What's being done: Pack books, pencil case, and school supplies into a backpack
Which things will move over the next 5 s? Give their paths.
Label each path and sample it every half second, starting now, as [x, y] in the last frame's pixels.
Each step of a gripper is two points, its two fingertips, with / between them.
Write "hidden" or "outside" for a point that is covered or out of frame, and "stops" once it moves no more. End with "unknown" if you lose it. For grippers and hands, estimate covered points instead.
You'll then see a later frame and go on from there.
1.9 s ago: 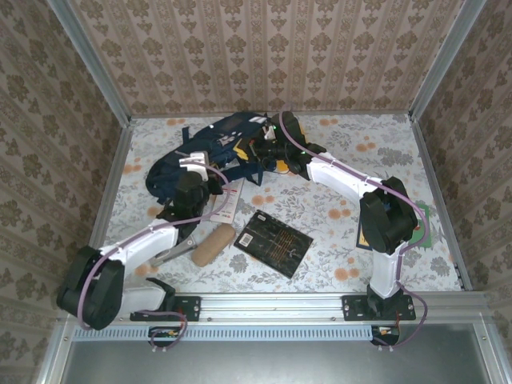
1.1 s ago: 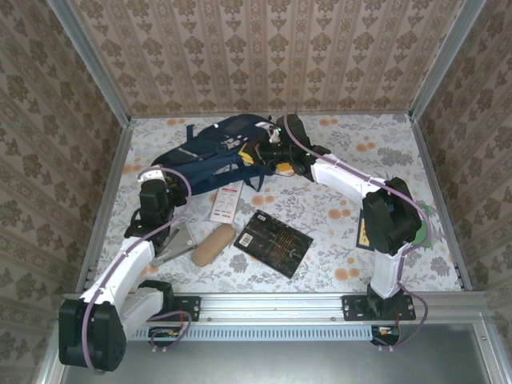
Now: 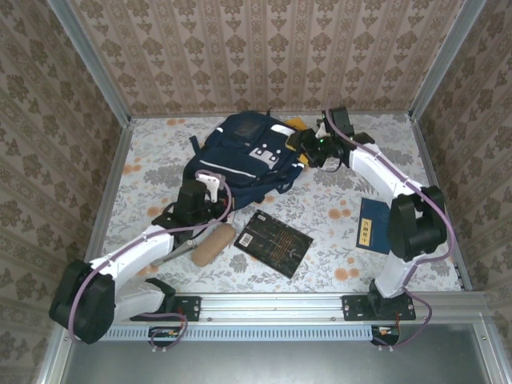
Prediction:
navy backpack: [245, 158] [251, 158] [254, 158] [268, 160] [286, 162] [290, 164] [294, 166] stops
yellow book: [298, 142] [302, 134] [304, 133] [305, 129] [306, 127] stops
left gripper: [226, 202]/[227, 206] [246, 199]/[247, 202] [246, 203]/[246, 206] [232, 192]/[231, 196] [265, 191]/[263, 196] [276, 199]/[274, 204] [287, 206]/[284, 211] [289, 209]/[286, 214] [290, 212]/[286, 218] [293, 216]/[287, 227] [295, 217]/[288, 229]
right gripper: [287, 143]/[297, 158] [260, 179]/[272, 196] [265, 188]/[270, 194] [290, 176]/[294, 181] [310, 158]/[319, 171] [307, 173]/[319, 188] [305, 189]/[318, 205] [304, 197]/[318, 212] [303, 202]/[317, 216] stops

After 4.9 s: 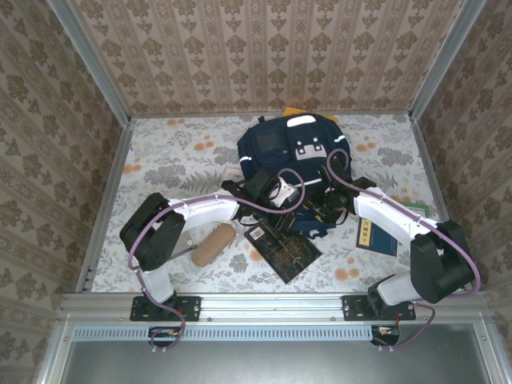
navy backpack: [294, 168] [294, 168] [294, 168] [295, 168] [300, 169] [306, 169] [301, 164] [301, 166] [300, 166] [303, 168] [298, 171]
black book: [283, 246] [283, 246] [283, 246] [283, 246] [283, 246] [283, 246] [280, 246] [279, 246] [276, 248] [274, 250] [268, 253]
yellow book: [309, 125] [309, 125] [309, 125] [309, 125] [309, 125] [310, 123] [311, 123] [311, 122] [314, 122] [325, 122] [342, 124]
left gripper: [295, 218]/[288, 229] [294, 216]/[286, 228] [289, 215]/[283, 227] [287, 217]/[284, 222] [269, 205]/[266, 208] [261, 175]/[259, 178] [252, 150]/[251, 153] [243, 146]/[242, 157] [251, 149]/[249, 163] [269, 140]/[265, 155] [265, 137]/[261, 151]
right gripper: [304, 203]/[317, 217] [304, 203]/[317, 217] [303, 204]/[315, 218] [306, 208]/[312, 215] [316, 202]/[320, 207] [322, 198]/[326, 203] [308, 175]/[311, 180] [301, 170]/[303, 174] [288, 167]/[290, 172] [275, 167]/[278, 172] [257, 172]/[260, 179]

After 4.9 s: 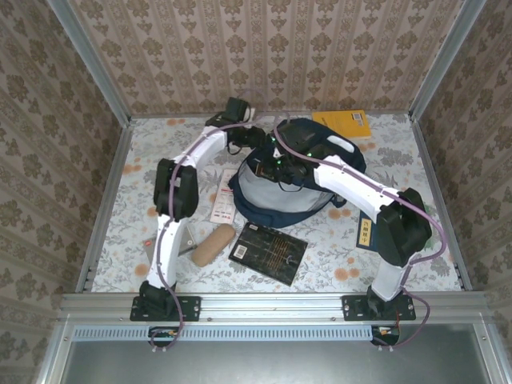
navy backpack: [298, 172] [297, 168] [297, 165] stops
black book: [268, 254] [268, 253] [268, 253] [268, 252] [268, 253] [268, 253] [268, 254] [264, 251] [261, 249] [258, 248] [257, 249]
left gripper: [266, 133]/[262, 146] [257, 155]/[256, 170] [248, 178]/[250, 193] [239, 200]/[244, 216] [243, 214]/[248, 230] [247, 228]/[252, 245] [251, 242]/[256, 259] [245, 230]/[252, 246] [245, 233]/[252, 249] [246, 238]/[253, 254] [244, 239]/[250, 255]
right gripper: [257, 169]/[259, 174] [260, 186]/[263, 195] [263, 203]/[268, 215] [266, 220]/[272, 236] [270, 225]/[276, 241] [274, 230]/[279, 247] [278, 234]/[283, 252] [274, 236]/[280, 253] [272, 234]/[277, 251] [269, 234]/[275, 251] [268, 232]/[274, 250]

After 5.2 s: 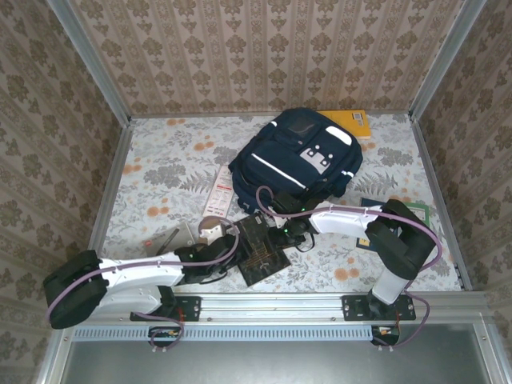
navy backpack: [296, 161] [298, 159] [298, 159] [298, 159] [298, 159] [298, 159] [298, 160] [298, 161] [293, 168] [288, 175] [288, 175]
black book: [257, 249] [258, 244] [258, 243] [257, 244] [249, 241] [238, 233] [228, 223] [218, 213] [221, 193] [224, 174] [232, 164]
left gripper: [242, 240]/[249, 256] [230, 242]/[239, 258] [233, 238]/[242, 255] [235, 242]/[241, 254] [232, 240]/[236, 247] [224, 229]/[229, 236] [214, 218]/[219, 225] [204, 208]/[209, 214] [208, 189]/[212, 195] [212, 171]/[216, 176] [220, 167]/[224, 172]
right gripper: [267, 231]/[274, 249] [268, 230]/[274, 248] [267, 231]/[272, 249] [266, 231]/[272, 249] [262, 227]/[268, 244] [259, 216]/[265, 231] [260, 198]/[267, 210] [261, 180]/[269, 189] [262, 172]/[268, 179] [263, 165]/[267, 170] [265, 158]/[268, 162]

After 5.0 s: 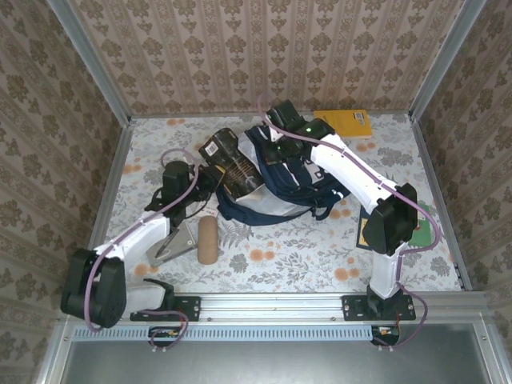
black book: [232, 164] [237, 166] [237, 170] [243, 173] [250, 168] [254, 163] [259, 173] [263, 178] [260, 162] [264, 164] [272, 171]
left gripper: [220, 167]/[224, 172] [224, 170]/[228, 175] [222, 170]/[226, 175] [227, 171]/[232, 176] [238, 164]/[243, 169] [249, 159]/[253, 163] [251, 170]/[255, 175] [254, 176]/[258, 181] [254, 156]/[258, 162] [258, 160]/[262, 166] [262, 170]/[266, 176]
right gripper: [265, 158]/[268, 162] [266, 152]/[270, 157] [270, 148]/[273, 154] stops

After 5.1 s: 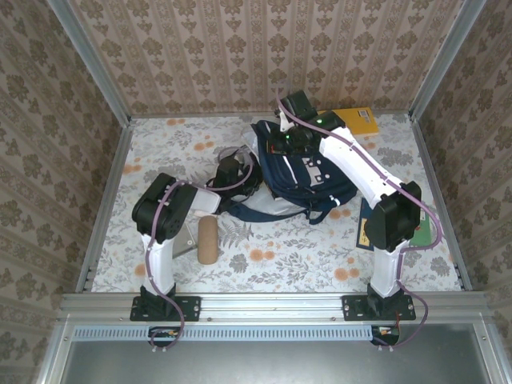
blue book with yellow label: [378, 227] [378, 227] [378, 227] [378, 227] [376, 227] [355, 237] [341, 243] [339, 244] [337, 243] [334, 240] [331, 238]
left gripper: [263, 172]/[266, 178] [249, 164]/[258, 181] [235, 160]/[244, 175] [228, 162]/[237, 178] [234, 168]/[242, 184] [238, 174]/[245, 189] [266, 188]/[268, 205] [312, 209]/[306, 228] [329, 220]/[321, 238] [326, 224]/[319, 238] [323, 227]/[318, 238]
right gripper: [268, 146]/[271, 152] [268, 147]/[271, 155] [294, 146]/[297, 159] [343, 165]/[352, 178] [353, 201]/[367, 216] [329, 222]/[346, 237] [325, 229]/[336, 244] [343, 232]/[342, 245] [348, 232]/[343, 245] [346, 231]/[341, 243] [343, 230]/[338, 242]

